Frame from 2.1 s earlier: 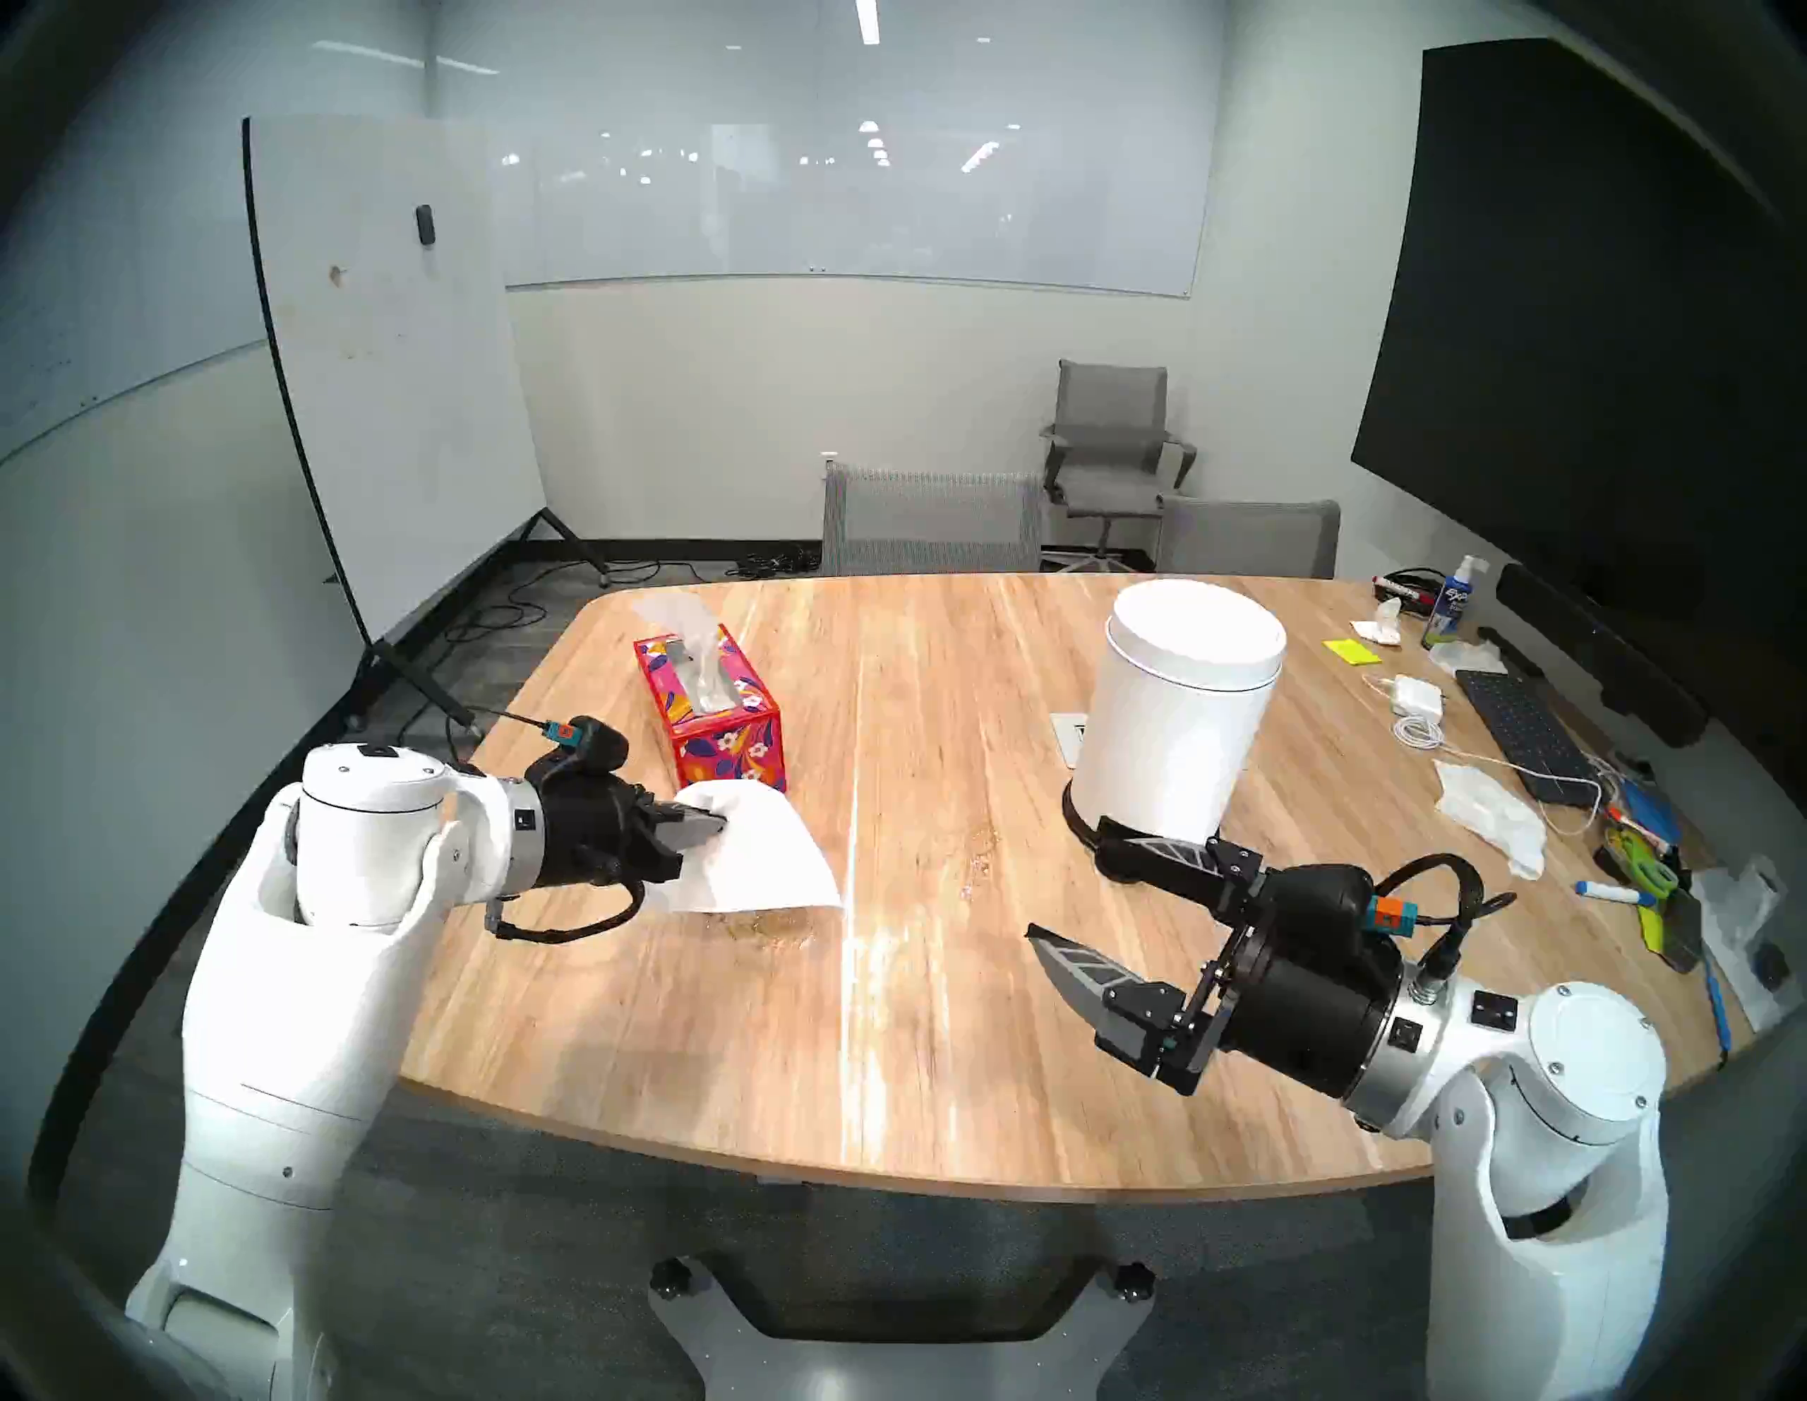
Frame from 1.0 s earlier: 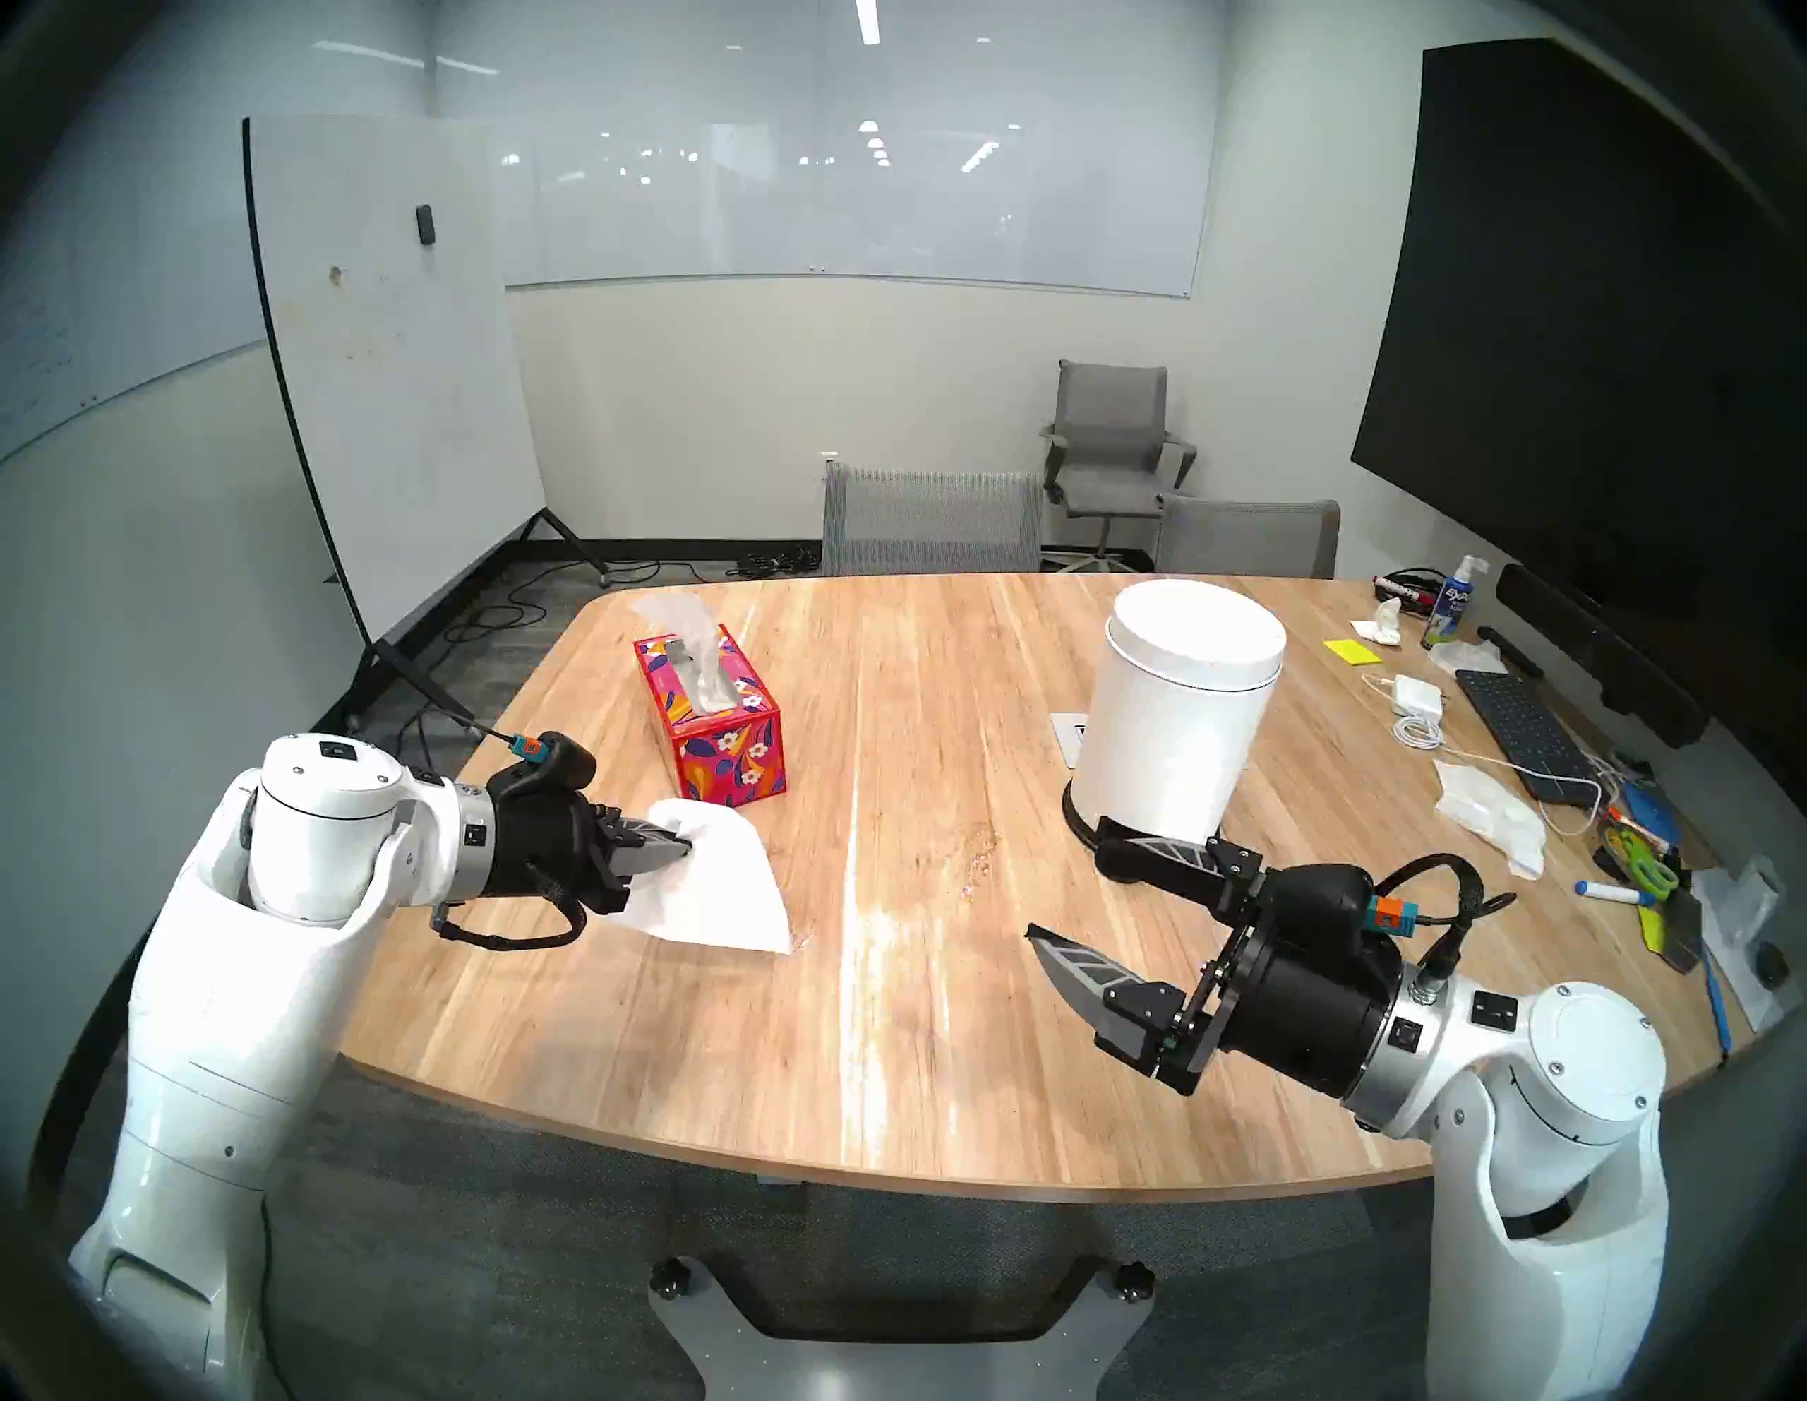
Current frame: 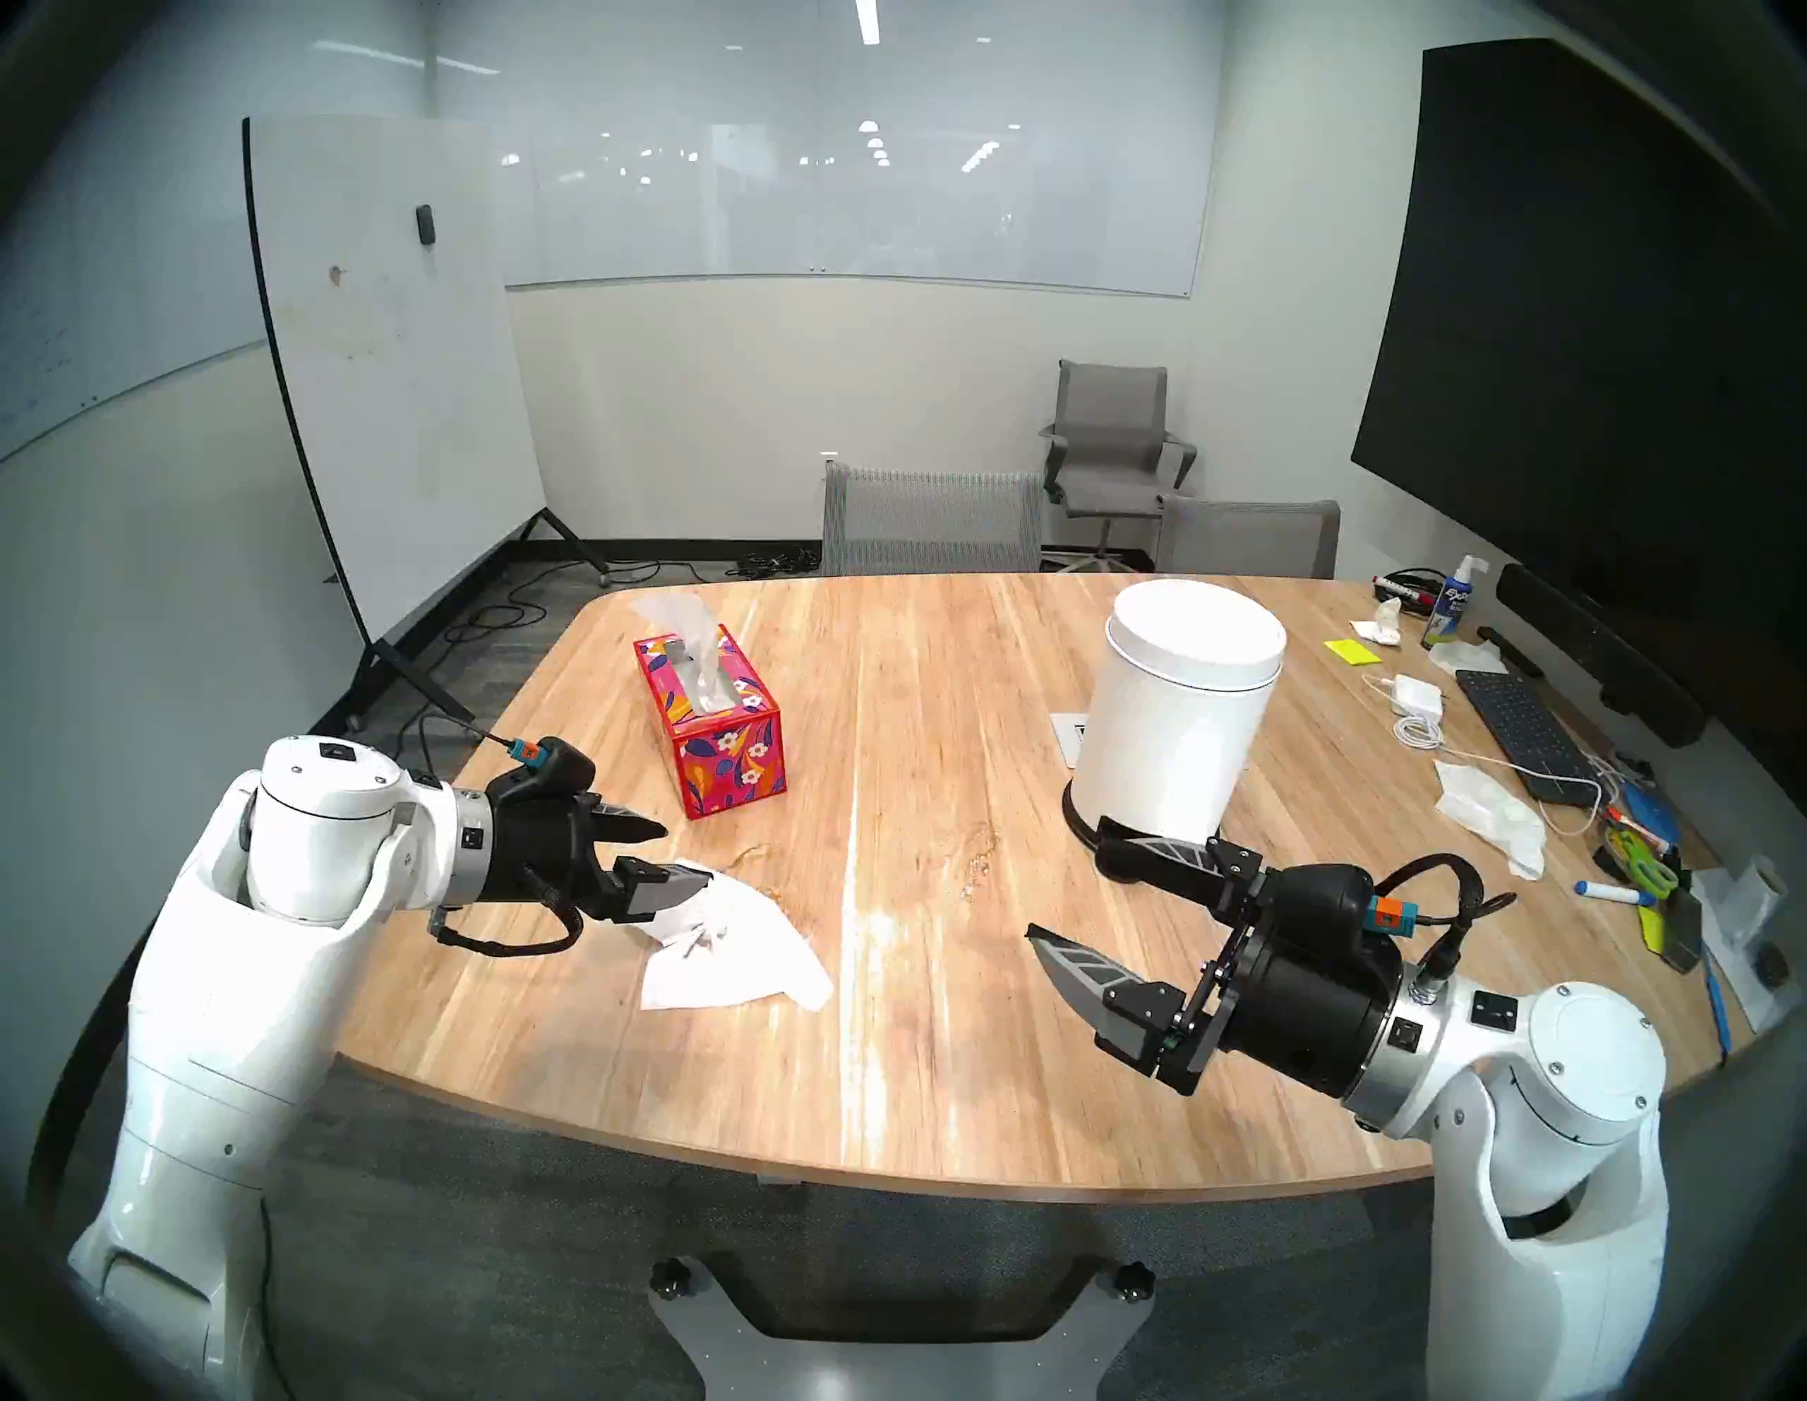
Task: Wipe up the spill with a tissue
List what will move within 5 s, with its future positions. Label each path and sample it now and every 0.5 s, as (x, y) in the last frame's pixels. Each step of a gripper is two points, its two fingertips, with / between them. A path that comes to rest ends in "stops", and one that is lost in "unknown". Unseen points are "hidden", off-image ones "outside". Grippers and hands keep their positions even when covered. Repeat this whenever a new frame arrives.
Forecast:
robot's left gripper: (670, 831)/(710, 871) (671, 855)/(710, 902) (705, 874)/(746, 916) (720, 877)/(765, 916) (728, 871)/(773, 908) (728, 880)/(772, 918) (730, 883)/(767, 918) (741, 899)/(744, 902) (722, 875)/(758, 907) (724, 887)/(759, 921) (729, 899)/(754, 924)

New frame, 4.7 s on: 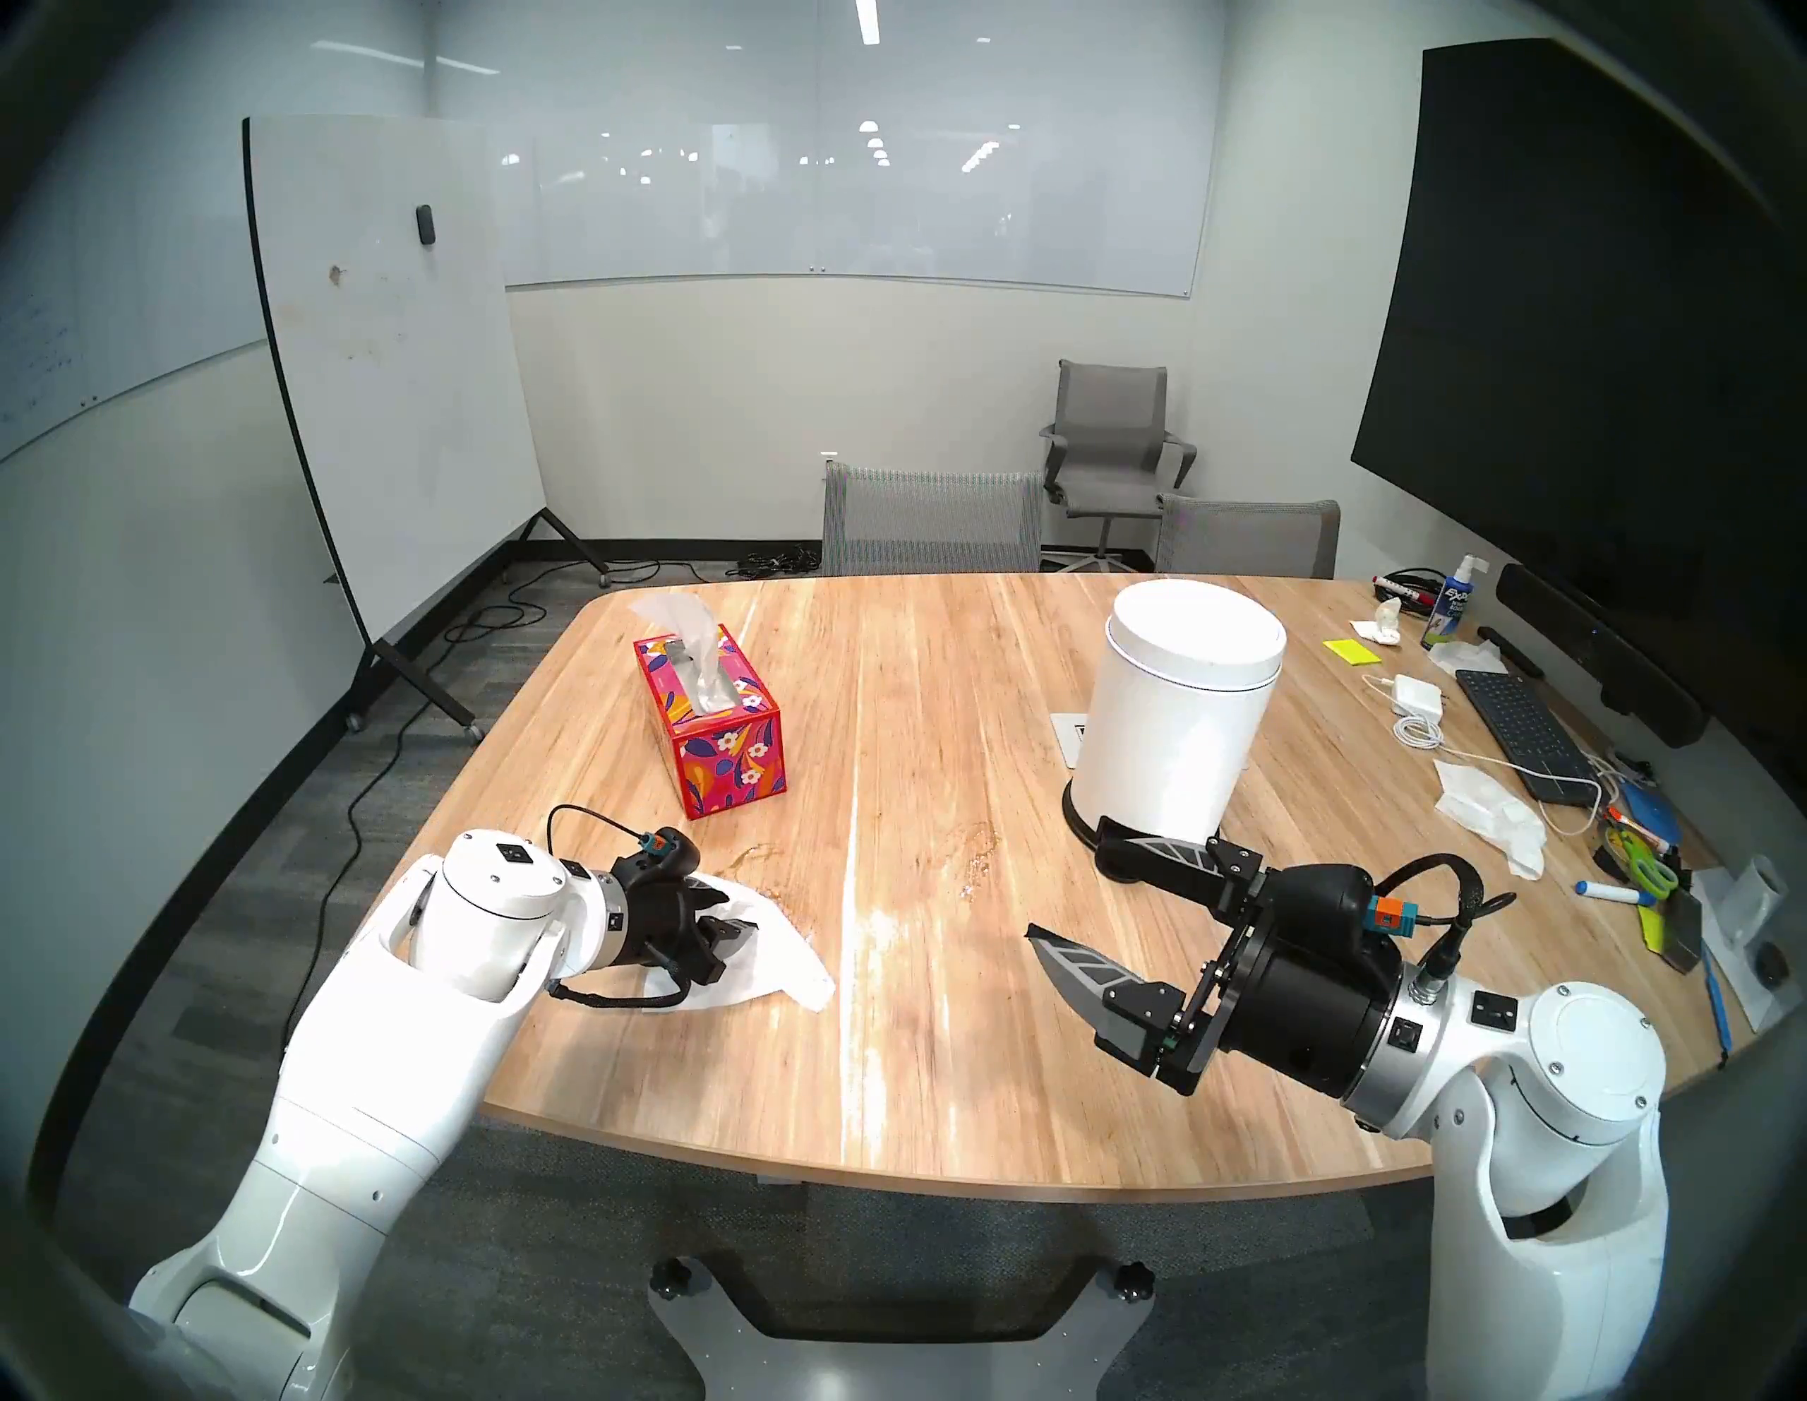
white tissue: (728, 946) (734, 952) (723, 929) (697, 894) (669, 867) (675, 898) (680, 921) stops
robot's left gripper: (726, 893)/(761, 927) (740, 909)/(742, 911) (723, 872)/(725, 874) (693, 839)/(695, 841) (662, 810)/(663, 812) (676, 841)/(678, 842) (660, 845)/(705, 893) (663, 814)/(714, 863) (668, 840)/(718, 888) (687, 859)/(736, 909) (691, 882)/(738, 933)

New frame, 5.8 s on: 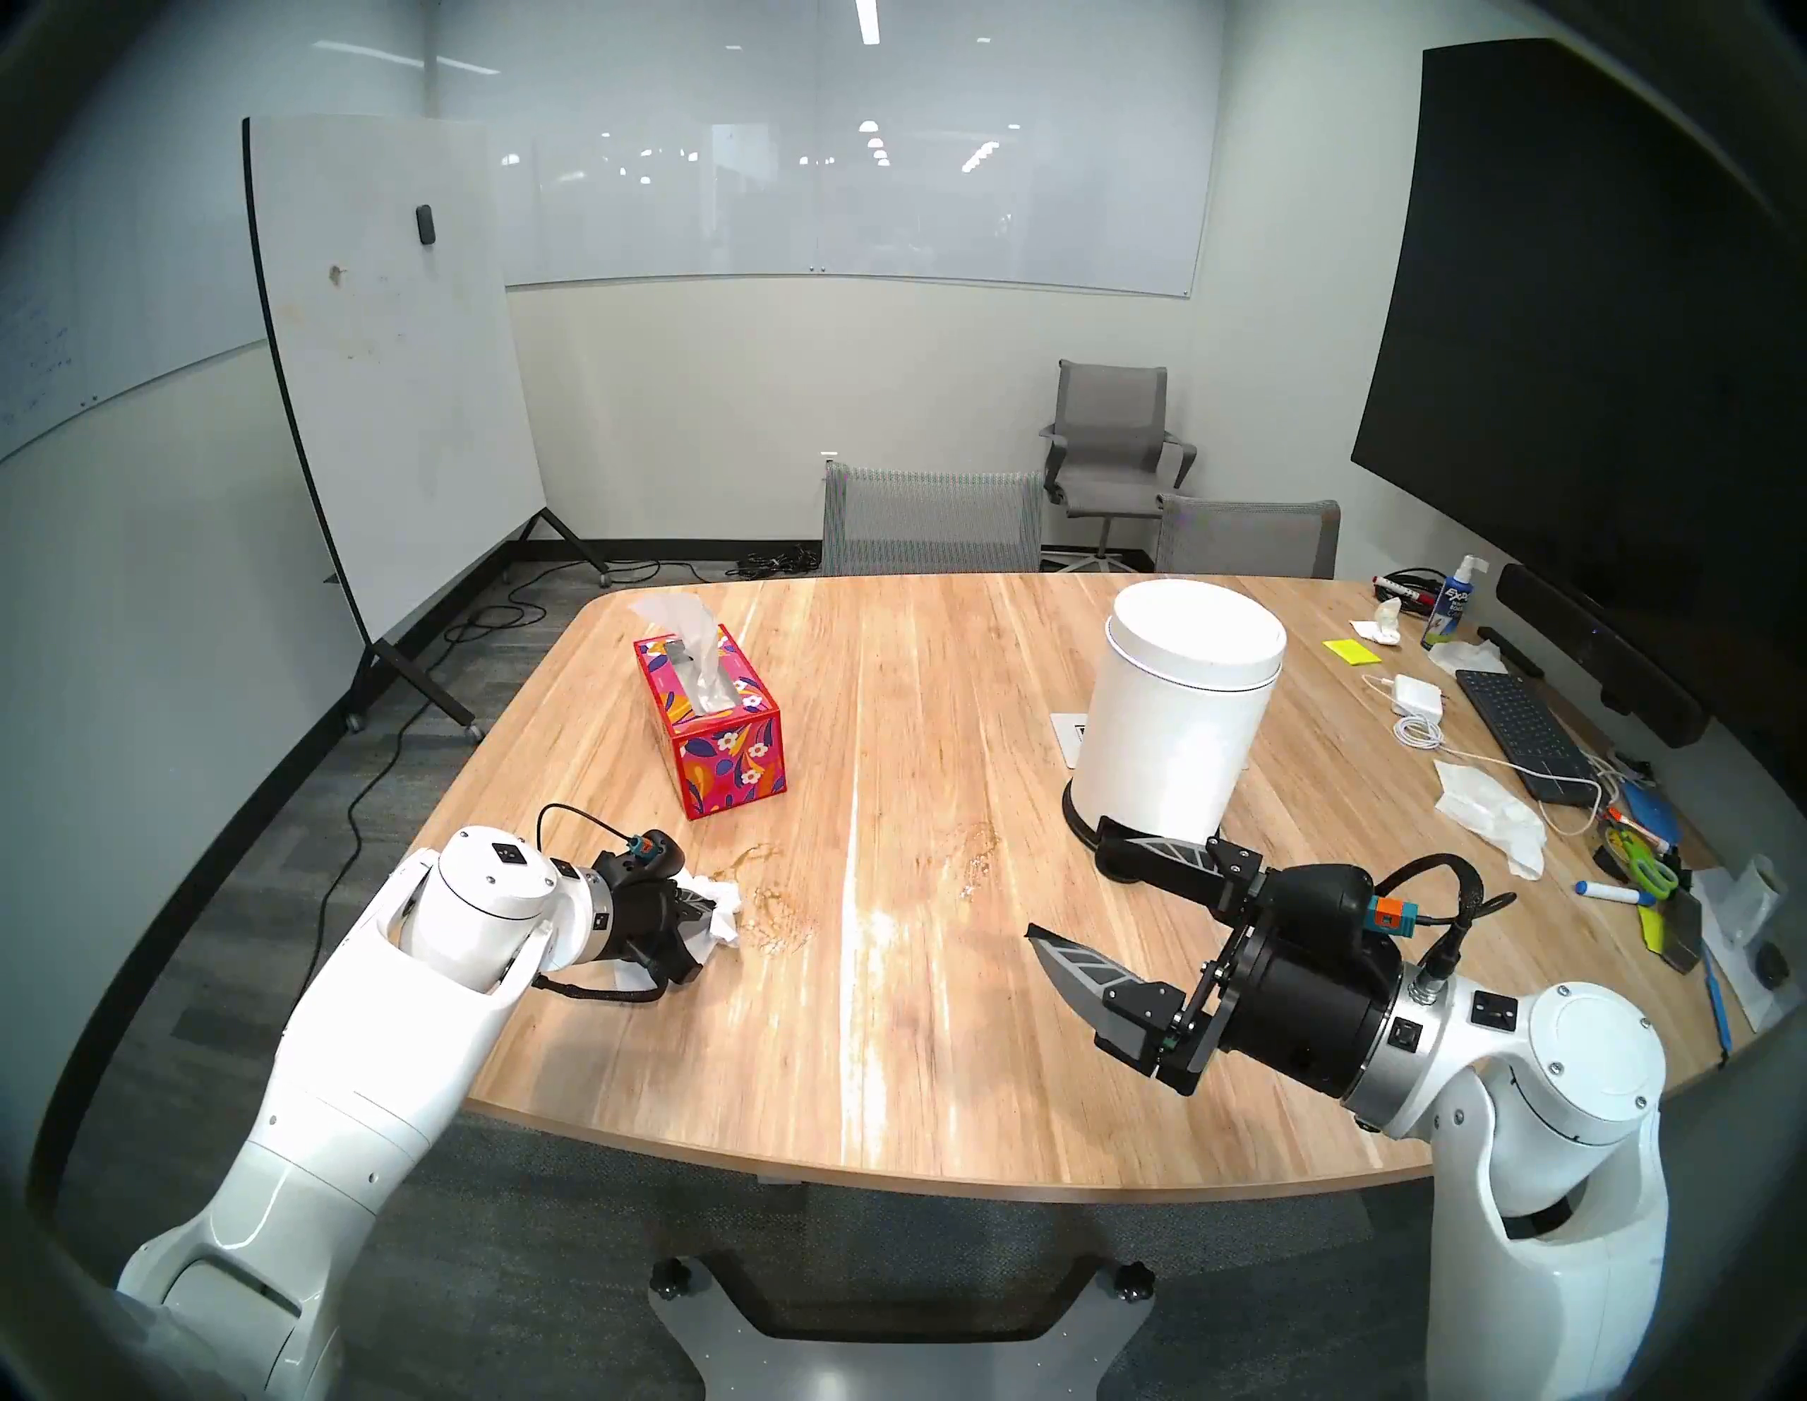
white tissue: (681, 921) (672, 926) (704, 928) (731, 918) (753, 900) (747, 891) (705, 900) (691, 922) (706, 939) (736, 917) (766, 896)
robot's left gripper: (718, 907)/(720, 909) (706, 923)/(708, 925) (737, 920)/(738, 922) (767, 902)/(768, 904) (786, 881)/(787, 882) (784, 872)/(786, 873) (720, 881)/(722, 882) (687, 914)/(688, 916) (721, 938)/(722, 940) (784, 938)/(786, 940) (805, 891)/(807, 892)

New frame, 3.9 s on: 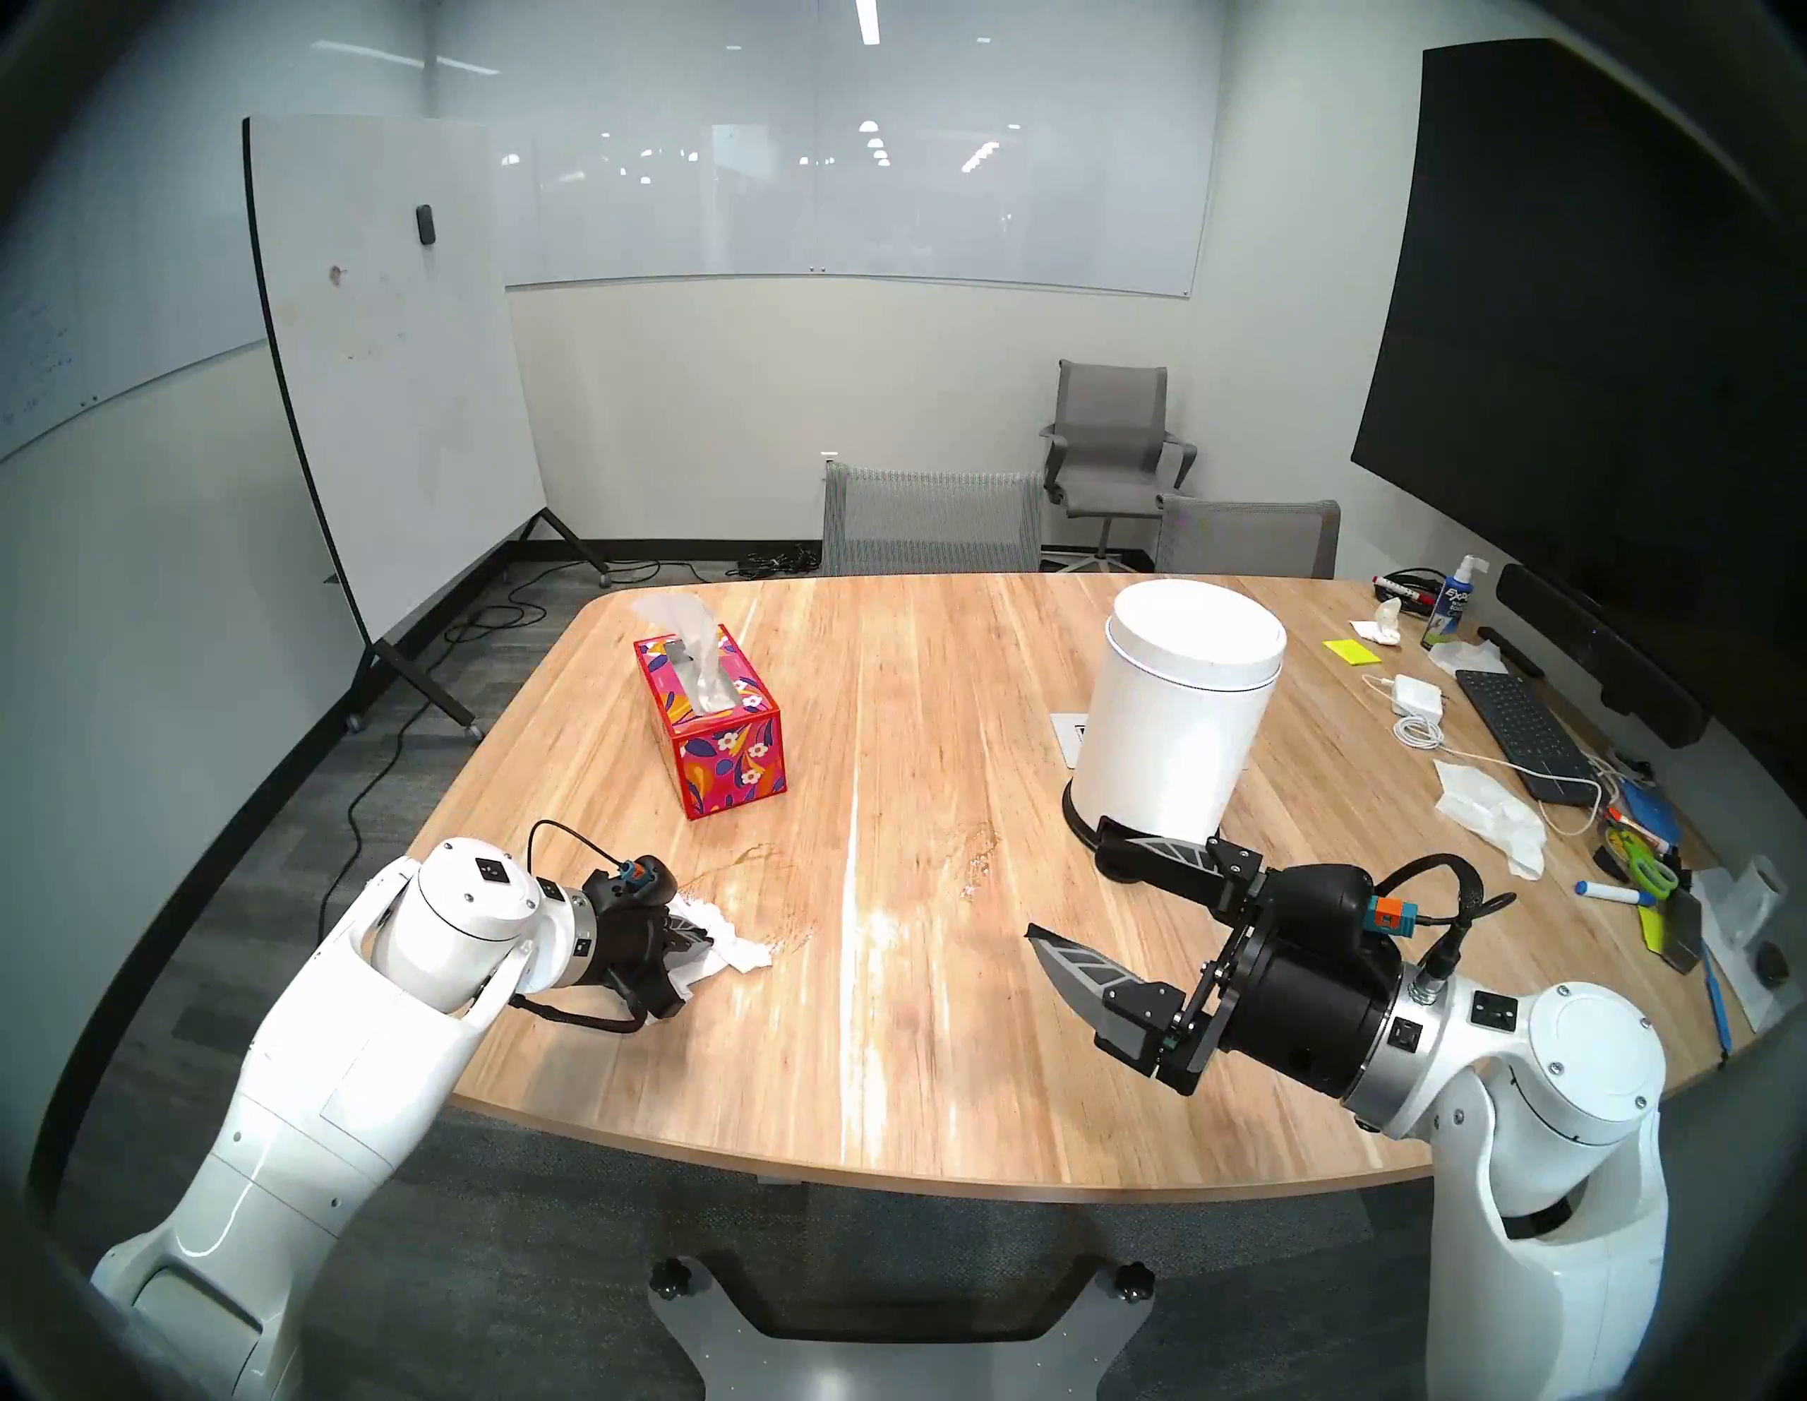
white tissue: (700, 943) (730, 922) (760, 900) (791, 878) (742, 880) (702, 891) (696, 939) (712, 941) (733, 930) (736, 906) (723, 869)
robot's left gripper: (710, 937)/(711, 939) (773, 942)/(775, 944) (804, 899)/(806, 901) (800, 860)/(802, 862) (766, 843)/(768, 844) (708, 880)/(710, 882) (701, 932)/(702, 934) (771, 973)/(773, 976) (787, 943)/(789, 945) (753, 867)/(755, 869) (734, 831)/(736, 833)

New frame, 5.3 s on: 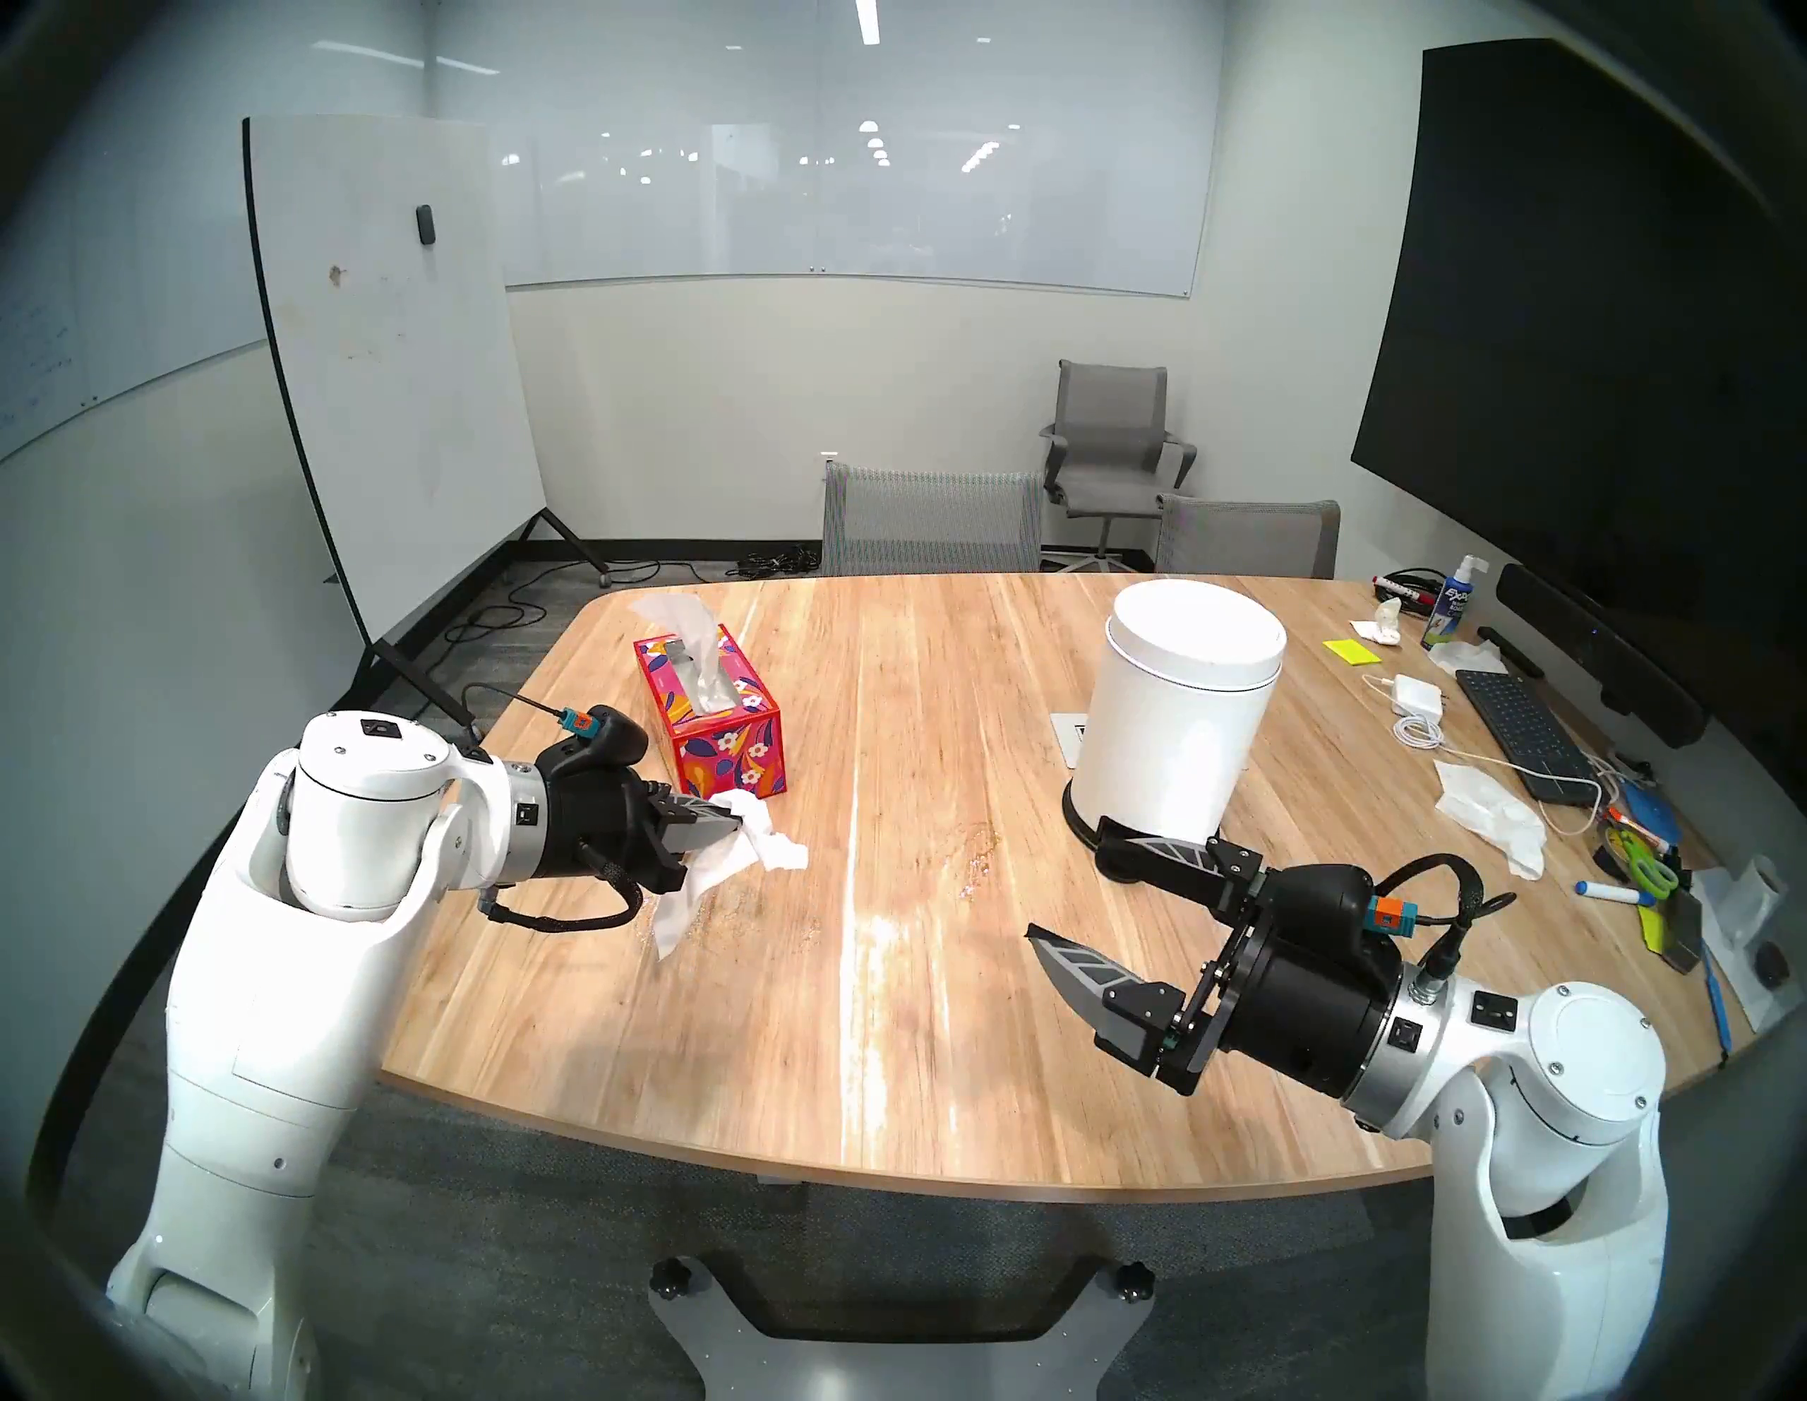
robot's right gripper: (1099, 851)/(1033, 930) (1099, 851)/(1033, 930) (1099, 851)/(1033, 930) (1099, 851)/(1033, 930) (1099, 851)/(1033, 930) (1099, 852)/(1033, 930) (1105, 877)/(1040, 950) (1111, 855)/(1042, 908) (1142, 836)/(1071, 873) (1110, 850)/(1088, 859) (1107, 856)/(1105, 857)

